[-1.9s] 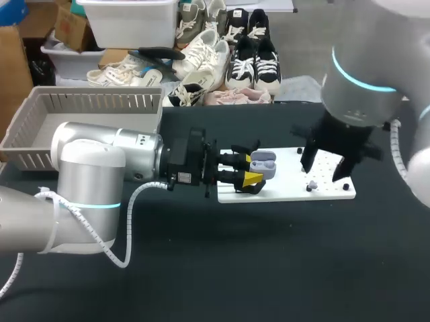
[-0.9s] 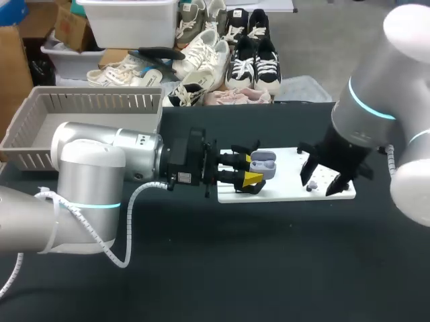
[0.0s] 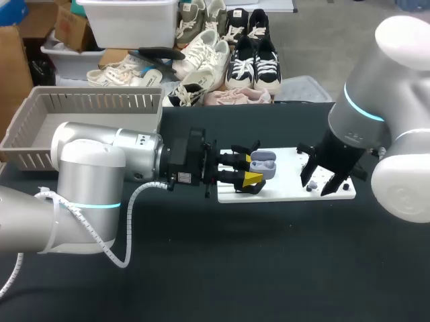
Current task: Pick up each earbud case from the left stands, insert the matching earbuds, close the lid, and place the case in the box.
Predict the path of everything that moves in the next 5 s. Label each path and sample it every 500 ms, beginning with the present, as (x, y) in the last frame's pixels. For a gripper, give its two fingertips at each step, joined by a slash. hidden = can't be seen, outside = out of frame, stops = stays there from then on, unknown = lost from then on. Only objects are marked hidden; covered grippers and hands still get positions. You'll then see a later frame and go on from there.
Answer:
lavender earbud: (312, 185) (312, 185) (312, 185) (312, 185) (312, 185) (314, 184) (320, 180) (329, 172) (323, 155) (296, 145) (273, 149)
robot's right gripper: (307, 185)/(322, 192) (309, 186)/(321, 192) (310, 186)/(320, 191) (312, 187)/(318, 190) (312, 187)/(318, 190) (313, 185)/(318, 188) (318, 181)/(324, 184) (328, 174)/(335, 177) (321, 157)/(328, 159) (293, 147)/(301, 148) (270, 152)/(278, 152)

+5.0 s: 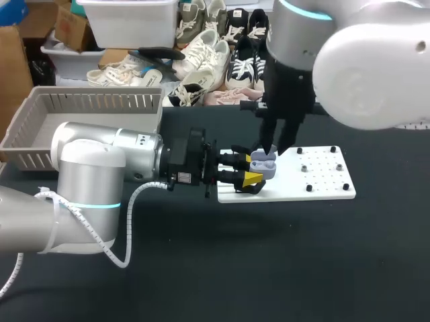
lavender earbud: (273, 149) (267, 147) (267, 147) (263, 150) (259, 154) (259, 157) (259, 158) (259, 159) (259, 160) (258, 162) (258, 163)
robot's right gripper: (270, 152)/(278, 152) (265, 148)/(272, 149) (265, 148)/(272, 149) (260, 151)/(268, 151) (257, 155)/(265, 156) (256, 158)/(263, 158) (256, 158)/(264, 159) (256, 160)/(264, 161) (256, 161)/(263, 161) (256, 162)/(263, 163) (249, 161)/(267, 162)

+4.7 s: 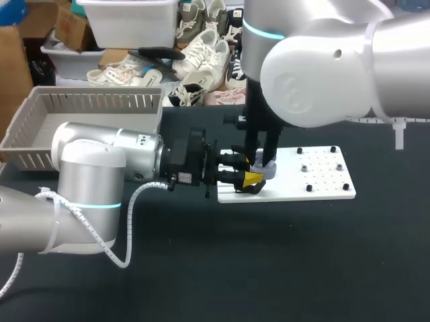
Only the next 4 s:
lavender earbud case: (263, 166) (263, 166) (263, 166) (262, 166) (260, 166) (258, 166) (223, 150) (180, 129) (154, 117)
robot's left gripper: (261, 167)/(261, 176) (261, 166)/(261, 176) (261, 166)/(261, 176) (261, 166)/(261, 176) (261, 167)/(261, 176) (260, 166)/(260, 176) (226, 151)/(226, 161) (173, 129)/(176, 137) (140, 118)/(146, 123)
robot's right gripper: (256, 163)/(263, 164) (246, 156)/(269, 158) (261, 137)/(305, 146) (268, 152)/(311, 161) (267, 155)/(311, 164) (271, 137)/(315, 150) (295, 137)/(339, 154) stops

